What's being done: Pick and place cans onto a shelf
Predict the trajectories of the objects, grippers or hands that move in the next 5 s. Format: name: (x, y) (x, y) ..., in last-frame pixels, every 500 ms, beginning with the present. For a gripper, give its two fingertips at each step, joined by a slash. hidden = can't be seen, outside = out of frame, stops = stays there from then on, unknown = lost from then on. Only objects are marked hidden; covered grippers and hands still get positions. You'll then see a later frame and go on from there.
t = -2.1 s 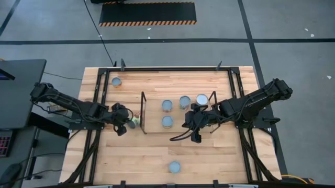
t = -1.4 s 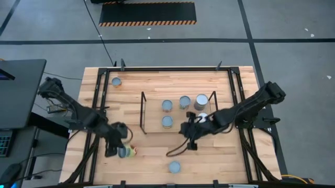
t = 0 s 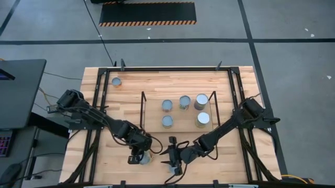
green-labelled can: (146, 157) (144, 158) (144, 158) (147, 156) (151, 155) (151, 155) (152, 154) (154, 152) (171, 140) (184, 120) (184, 119)
robot's left gripper: (142, 152)/(142, 154) (145, 149)/(143, 155) (130, 152)/(130, 158) (140, 154)/(140, 160) (140, 151)/(140, 156) (142, 153)/(142, 159) (147, 151)/(147, 156) (147, 150)/(147, 155) (141, 154)/(139, 160) (143, 150)/(142, 156) (144, 148)/(142, 154)
robot's right gripper: (161, 162)/(160, 155) (158, 164)/(157, 156) (156, 160)/(154, 149) (153, 162)/(151, 152) (154, 159)/(152, 147) (154, 162)/(149, 147) (155, 163)/(147, 149) (154, 160)/(149, 149) (171, 147)/(168, 135) (181, 121)/(184, 111) (179, 123)/(183, 113)

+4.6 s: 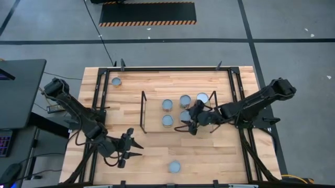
short pink-labelled can: (174, 167) (174, 167) (174, 167) (174, 167) (174, 167) (174, 167) (172, 165) (169, 164) (167, 163) hidden hidden
robot's left gripper: (143, 149)/(142, 155) (144, 149)/(142, 155) (143, 149)/(142, 155) (143, 149)/(142, 155) (144, 155)/(142, 160) (145, 164)/(143, 170) (149, 161)/(147, 167) (161, 162)/(159, 175) (170, 156)/(169, 168) (171, 161)/(169, 173) (172, 157)/(170, 172)
robot's right gripper: (181, 121)/(184, 111) (180, 124)/(184, 114) (180, 124)/(184, 113) (183, 122)/(185, 110) (179, 160)/(175, 145) (182, 171)/(179, 157) (172, 158)/(170, 145) (180, 161)/(179, 147) (197, 161)/(198, 148) stops

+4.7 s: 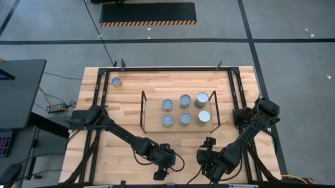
robot's left gripper: (171, 161)/(168, 174) (172, 158)/(169, 173) (170, 156)/(168, 171) (168, 158)/(167, 170) (167, 154)/(164, 165) (158, 125)/(156, 135) (156, 99)/(156, 109) (154, 101)/(154, 111) (155, 101)/(154, 111) (155, 101)/(153, 111) (152, 100)/(151, 110)

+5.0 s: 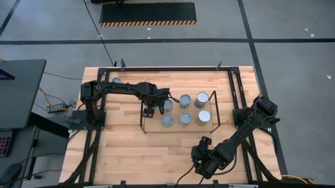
robot's left gripper: (152, 100)/(151, 110) (152, 101)/(150, 110) (153, 99)/(152, 110) (153, 99)/(151, 110) (153, 100)/(151, 111) (160, 93)/(159, 106) (131, 70)/(136, 81) (115, 77)/(124, 82) (113, 74)/(123, 76) (113, 78)/(124, 79) (111, 82)/(121, 81)

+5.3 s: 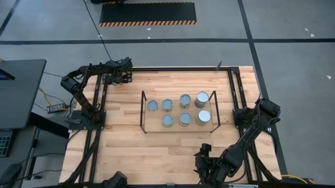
short orange-labelled can: (117, 83) (122, 84) hidden hidden hidden hidden (131, 103) hidden hidden hidden (153, 122)
robot's left gripper: (113, 83)/(123, 82) (121, 86)/(130, 88) (124, 88)/(134, 91) (125, 89)/(135, 91) (127, 88)/(135, 91) (126, 80)/(133, 86) (145, 98)/(149, 108) (157, 106)/(157, 117) (157, 111)/(158, 121) (157, 113)/(158, 123) (155, 115)/(156, 125)
robot's right gripper: (194, 170)/(195, 156) (194, 170)/(195, 156) (194, 170)/(195, 156) (193, 169)/(194, 155) (194, 170)/(194, 156) (192, 166)/(193, 152) (193, 160)/(194, 146) (196, 159)/(197, 145) (196, 160)/(198, 146) (196, 161)/(198, 147) (197, 164)/(199, 150)

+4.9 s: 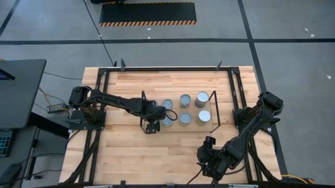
robot's left gripper: (156, 115)/(156, 125) (155, 116)/(156, 126) (156, 117)/(156, 128) (154, 117)/(154, 128) (154, 115)/(154, 127) (155, 114)/(155, 126) (164, 107)/(164, 118) (155, 95)/(156, 103) (138, 84)/(141, 90) (136, 85)/(139, 91) (131, 88)/(134, 94)
robot's right gripper: (198, 163)/(199, 149) (198, 165)/(199, 150) (197, 165)/(199, 151) (196, 164)/(198, 150) (196, 164)/(198, 150) (196, 164)/(197, 150) (184, 155)/(184, 141) (167, 138)/(166, 131) (164, 119)/(163, 116) (190, 92)/(190, 91) (208, 90)/(209, 89)

